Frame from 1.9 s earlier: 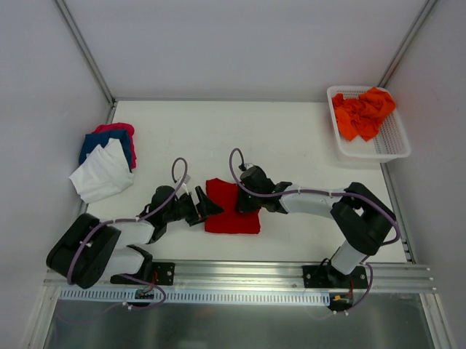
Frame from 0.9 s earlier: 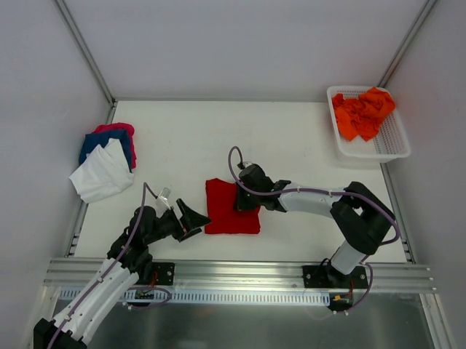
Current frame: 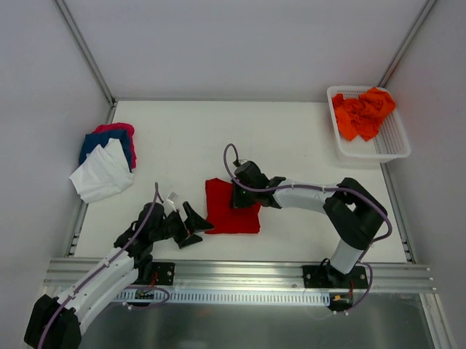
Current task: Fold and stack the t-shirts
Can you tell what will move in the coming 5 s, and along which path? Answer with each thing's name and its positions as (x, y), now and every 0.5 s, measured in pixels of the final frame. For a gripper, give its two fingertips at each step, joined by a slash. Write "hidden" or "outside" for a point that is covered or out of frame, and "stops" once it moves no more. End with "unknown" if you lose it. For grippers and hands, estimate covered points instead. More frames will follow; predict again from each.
folded red t-shirt: (232, 207) (232, 207) (232, 207) (233, 205) (239, 190) (247, 195) (249, 197) (249, 197) (248, 199) (243, 200) (223, 193)
robot's left gripper: (202, 238)/(213, 225) (209, 233)/(220, 221) (209, 231)/(220, 218) (223, 233)/(236, 223) (235, 229)/(247, 219) (230, 224)/(245, 214) (226, 215)/(242, 203) (234, 212)/(251, 200) (236, 211)/(236, 210) (228, 210)/(228, 210) (202, 196)/(203, 196)
robot's right gripper: (230, 205)/(230, 205) (230, 205)/(230, 205) (230, 205)/(230, 205) (227, 208)/(227, 208) (235, 194)/(235, 194) (243, 198)/(243, 198) (247, 200)/(247, 200) (247, 200)/(247, 200) (244, 204)/(244, 204) (250, 201)/(250, 201) (258, 204)/(258, 204)

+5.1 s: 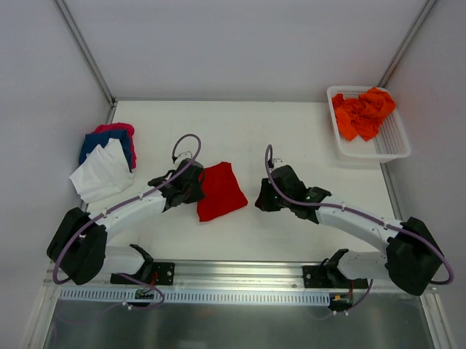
folded red t-shirt: (219, 191) (216, 190) (216, 192) (212, 193) (199, 188) (179, 176) (150, 177) (132, 172) (111, 154) (112, 157) (107, 161)
robot's left gripper: (201, 195)/(202, 194) (199, 191)/(200, 191) (198, 194)/(199, 193) (196, 193)/(196, 193) (188, 192)/(189, 192) (165, 176)/(165, 176) (134, 175)/(135, 175) (119, 165)/(120, 165) (81, 150)/(81, 149) (82, 167)/(98, 156) (65, 119)/(93, 99)
robot's right gripper: (256, 204)/(258, 204) (232, 195)/(252, 195) (223, 179)/(240, 181) (213, 184)/(223, 184) (213, 189)/(214, 189) (176, 166)/(176, 166) (157, 172)/(157, 172) (148, 177)/(153, 175) (157, 194)/(172, 190) (166, 201)/(180, 196) (172, 204)/(186, 198)

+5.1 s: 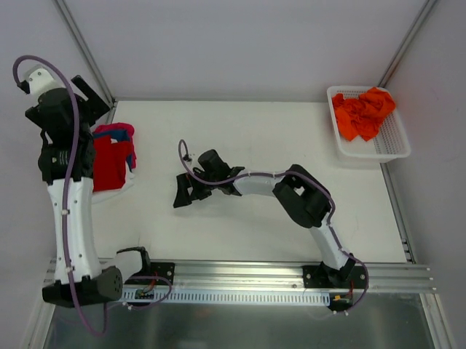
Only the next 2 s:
folded red t-shirt: (106, 161) (96, 162) stops
robot's left gripper: (67, 117)/(96, 97) (109, 170)/(136, 156) (117, 172)/(143, 159) (116, 157)/(139, 144) (127, 162)/(151, 149)
robot's right gripper: (174, 206)/(189, 199) (210, 219)/(227, 206) (231, 214)/(251, 202) (237, 215)/(258, 203) (273, 205)/(297, 198)

